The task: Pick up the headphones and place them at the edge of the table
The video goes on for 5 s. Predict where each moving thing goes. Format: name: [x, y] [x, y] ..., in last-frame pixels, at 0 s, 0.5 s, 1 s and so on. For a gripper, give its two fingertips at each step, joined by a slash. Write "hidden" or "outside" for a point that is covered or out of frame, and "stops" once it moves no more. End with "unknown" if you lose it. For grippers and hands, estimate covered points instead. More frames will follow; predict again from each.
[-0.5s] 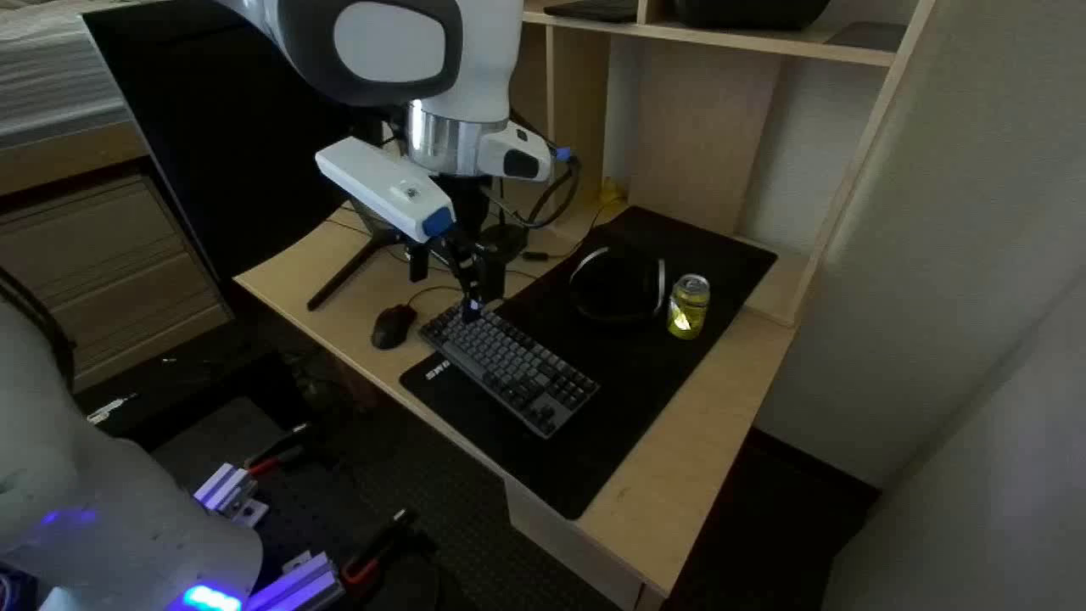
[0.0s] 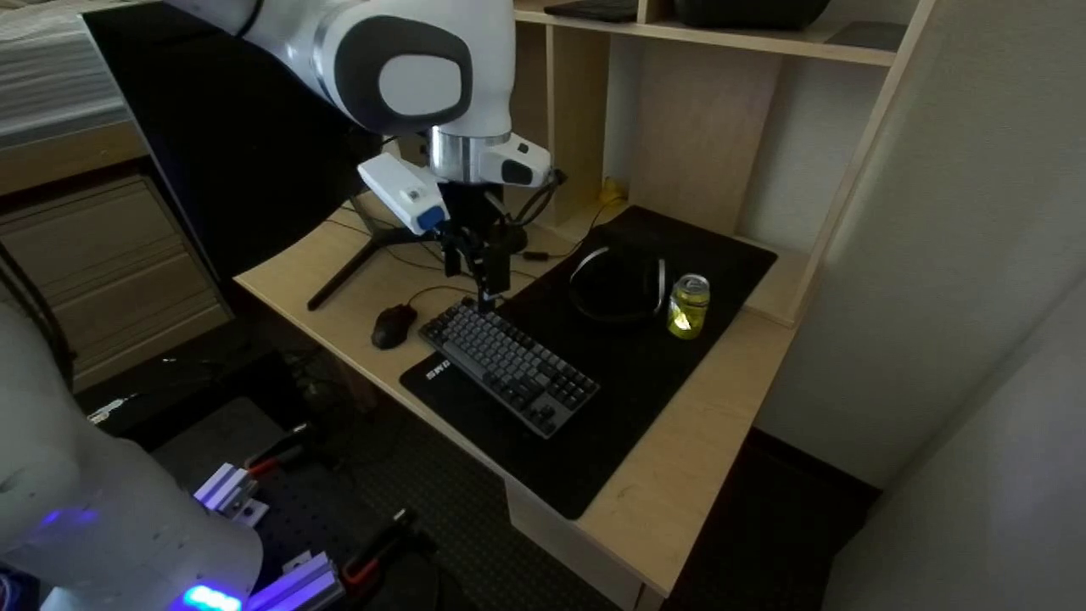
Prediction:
black headphones: [616, 282] [616, 282] [616, 282] [616, 282] [616, 282] [616, 282] [617, 281] [621, 271] [629, 242] [643, 237] [670, 328]
robot gripper: [485, 309]/[451, 275] [534, 306]/[508, 273] [583, 303]/[565, 270] [622, 302]/[611, 270] [619, 309]/[612, 281] [616, 316]/[612, 291] [616, 319]/[614, 301] [627, 309]/[624, 298] [649, 282]/[645, 272] [674, 283]/[669, 272] [699, 385]/[695, 372]

